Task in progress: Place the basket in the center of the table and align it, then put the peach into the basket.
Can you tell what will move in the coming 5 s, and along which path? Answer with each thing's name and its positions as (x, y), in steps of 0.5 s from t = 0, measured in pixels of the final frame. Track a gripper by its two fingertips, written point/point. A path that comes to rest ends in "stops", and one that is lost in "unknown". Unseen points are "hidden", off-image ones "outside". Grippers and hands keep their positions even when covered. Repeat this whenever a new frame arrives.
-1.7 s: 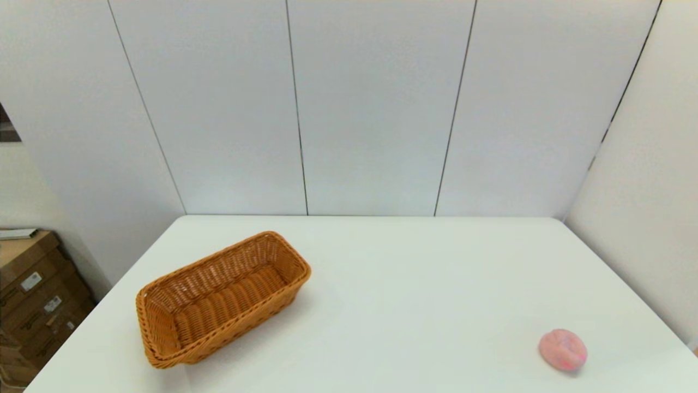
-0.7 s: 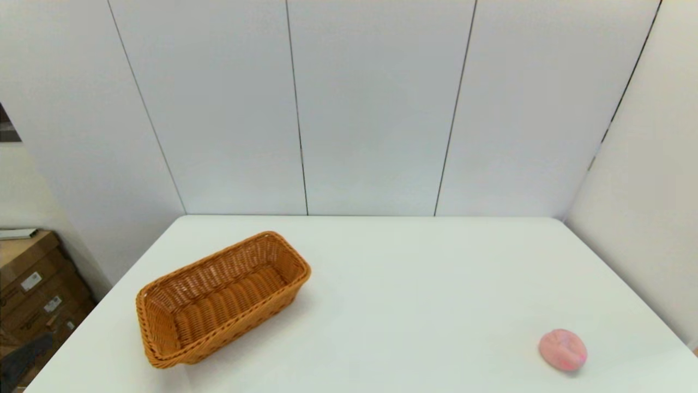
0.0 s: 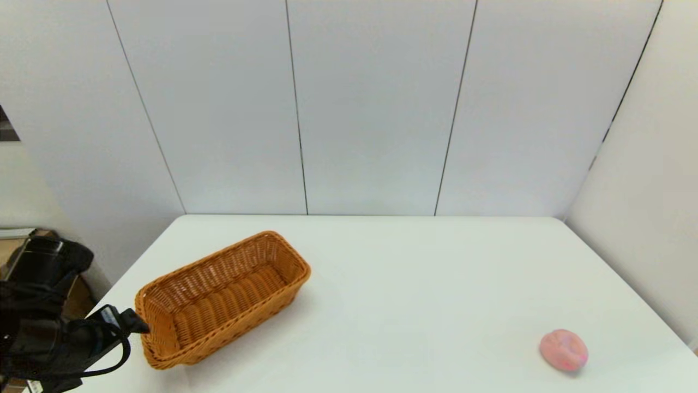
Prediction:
brown wicker basket: (224, 298) (224, 299) (222, 300) (219, 297) (256, 283) (343, 274) (384, 297) (390, 320) (387, 321) (383, 322) (380, 322)
left gripper: (149, 330)/(82, 383) (164, 324)/(106, 374) (169, 325)/(127, 364) (164, 322)/(144, 341) (197, 297)/(187, 306) (270, 270)/(261, 279) (310, 289)/(300, 297) (317, 308)/(306, 315) (316, 309)/(305, 316) stops

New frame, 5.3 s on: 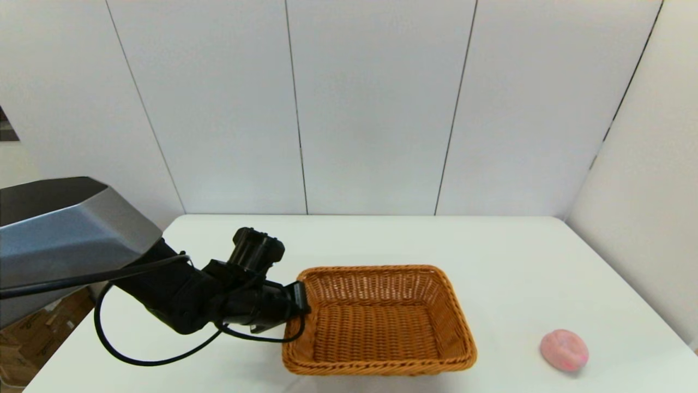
left gripper: (310, 309)/(299, 317) (312, 303)/(297, 312) (321, 296)/(289, 314) (313, 262)/(274, 283) (230, 202)/(192, 223) (27, 210)/(2, 231) outside outside outside outside outside
right gripper: outside outside outside outside outside outside outside outside (626, 376)/(689, 390) (554, 357)/(607, 335) (543, 346)/(589, 331)

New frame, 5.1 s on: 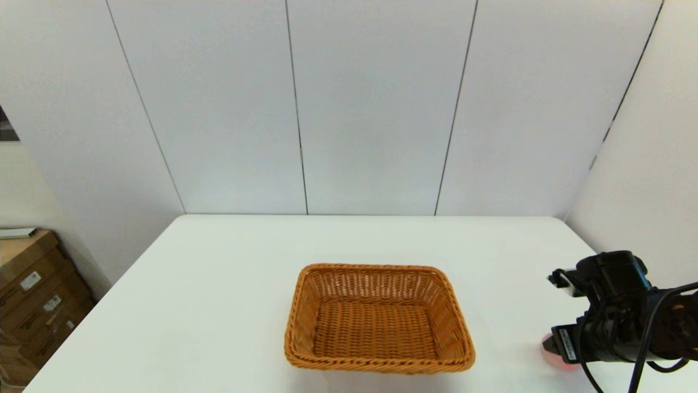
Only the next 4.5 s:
pink peach: (564, 350) (568, 348) (512, 323) (451, 296) (414, 302) (408, 323) stops
right gripper: (542, 345)/(587, 331) (555, 351)/(583, 335) (503, 324)/(528, 309) (446, 295)/(469, 281) (417, 277)/(447, 262) (459, 249)/(495, 239) (582, 267)/(627, 280) outside outside outside

